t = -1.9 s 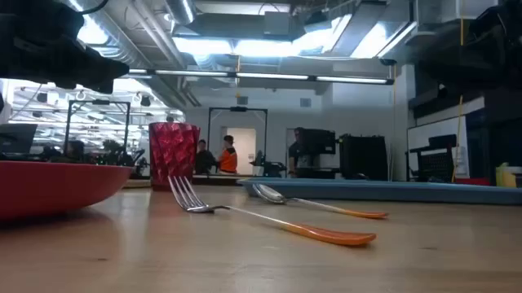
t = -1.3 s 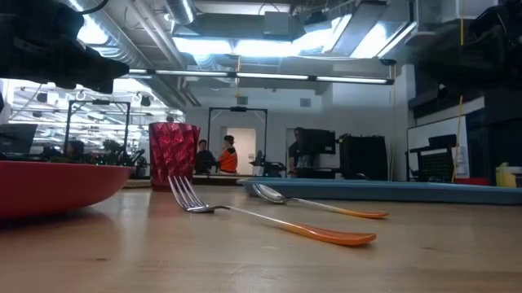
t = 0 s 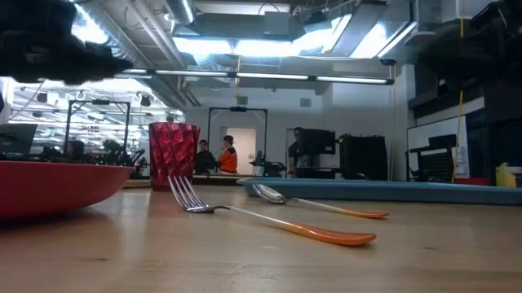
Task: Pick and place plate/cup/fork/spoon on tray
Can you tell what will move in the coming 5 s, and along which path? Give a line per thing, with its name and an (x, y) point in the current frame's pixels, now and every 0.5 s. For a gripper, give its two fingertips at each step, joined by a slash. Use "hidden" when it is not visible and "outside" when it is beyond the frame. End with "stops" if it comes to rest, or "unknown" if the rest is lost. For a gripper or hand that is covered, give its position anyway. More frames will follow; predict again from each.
red textured cup: (174, 156) (174, 156) (174, 156) (174, 156) (174, 156) (174, 156) (174, 156) (174, 156) (174, 156) (169, 156) (180, 143)
robot's left gripper: (132, 65)/(131, 65) (130, 23)/(130, 23) (128, 4)/(127, 3) (169, 16)/(168, 15) (206, 43)/(207, 43) (217, 66)/(217, 66) (208, 100)/(210, 99) (199, 110)/(204, 107) (189, 129)/(194, 128) (178, 143)/(183, 143) (184, 143)/(185, 143)
robot's right gripper: (432, 50)/(422, 59) outside outside (432, 23)/(424, 32) (429, 30)/(421, 40) stops

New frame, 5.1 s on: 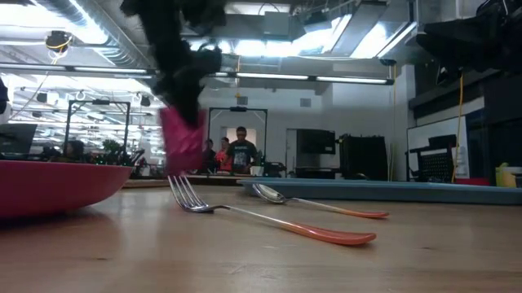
red textured cup: (184, 139) (276, 114) (276, 151) (274, 161) (275, 161) (275, 161) (278, 161) stops
robot's left gripper: (198, 129)/(198, 129) (288, 102)/(288, 102) (288, 151)/(289, 151) (285, 152)/(288, 153) (292, 135)/(295, 136) (265, 118)/(267, 119) (257, 149)/(258, 151) (244, 148)/(245, 150) (203, 109)/(203, 111) (100, 97)/(99, 99) (31, 133)/(27, 134)

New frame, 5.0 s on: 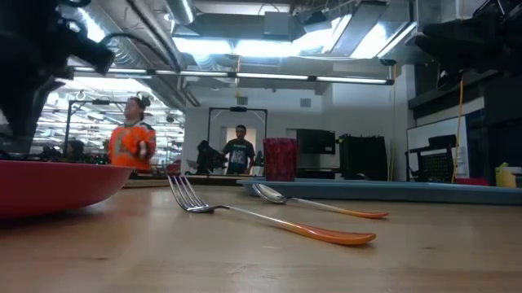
red round plate: (16, 188) (16, 188) (16, 188) (16, 188) (16, 188) (16, 188) (16, 188) (16, 188) (18, 173) (37, 189) (60, 115)
robot's left gripper: (31, 133)/(27, 134) (46, 148)/(42, 149) (88, 151)/(86, 152) (97, 152)/(96, 152) (101, 153)/(100, 153) (109, 154)/(103, 155) (93, 153)/(82, 152) (91, 166)/(78, 166) (78, 194)/(63, 195) (85, 192)/(81, 192) (81, 165)/(81, 165)
robot's right gripper: (428, 33)/(420, 43) (427, 35)/(419, 45) (447, 18)/(434, 30) (448, 17)/(435, 29) (448, 18)/(435, 29) (447, 20)/(434, 30) (445, 27)/(432, 38) stops

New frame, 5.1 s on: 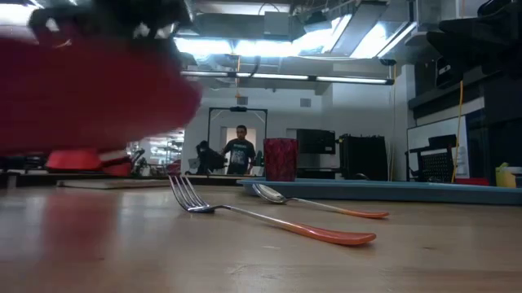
red round plate: (65, 96) (278, 81) (358, 100) (363, 129) (369, 131) (375, 140) (355, 167) (331, 171) (324, 173) stops
robot's left gripper: (107, 141)/(107, 141) (271, 45)/(271, 45) (323, 88)/(323, 88) (327, 108)/(327, 108) (331, 112)/(331, 112) (337, 121)/(338, 121) (335, 121)/(337, 122) (345, 111)/(347, 113) (272, 113)/(272, 114) (239, 161)/(240, 163) (246, 169)/(247, 171)
robot's right gripper: (445, 29)/(432, 39) (445, 29)/(432, 39) (445, 29)/(432, 39) outside outside outside outside outside outside outside outside

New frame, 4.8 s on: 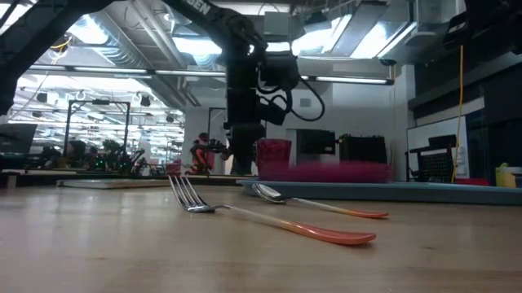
red round plate: (325, 174) (326, 178) (326, 178) (348, 179) (355, 179) stops
robot's left gripper: (243, 168)/(243, 170) (255, 170)/(255, 172) (253, 174)/(253, 176) (278, 174)/(279, 176) (272, 161)/(273, 163) (196, 132)/(193, 134) (150, 129)/(145, 131) (149, 119)/(147, 117) (147, 100)/(146, 97) (143, 86)/(142, 82) (139, 87)/(136, 83)
robot's right gripper: outside outside outside outside outside outside outside outside outside/(444, 7) stops

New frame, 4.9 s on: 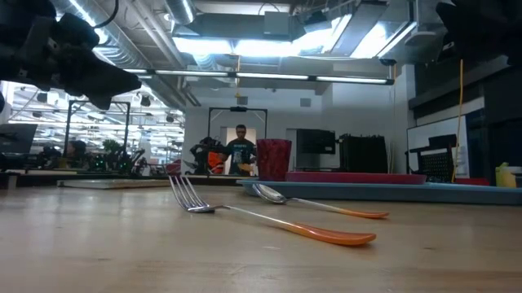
robot's left gripper: (140, 85)/(137, 81) (140, 98)/(137, 94) (140, 98)/(138, 94) (140, 79)/(137, 74) (141, 74)/(138, 69) stops
robot's right gripper: outside/(444, 8) outside/(444, 8) outside/(442, 9) outside outside (335, 32)/(333, 45) (297, 89)/(303, 103) (317, 145)/(327, 149) (302, 171)/(314, 173) (298, 193)/(310, 194) (294, 216)/(306, 215)

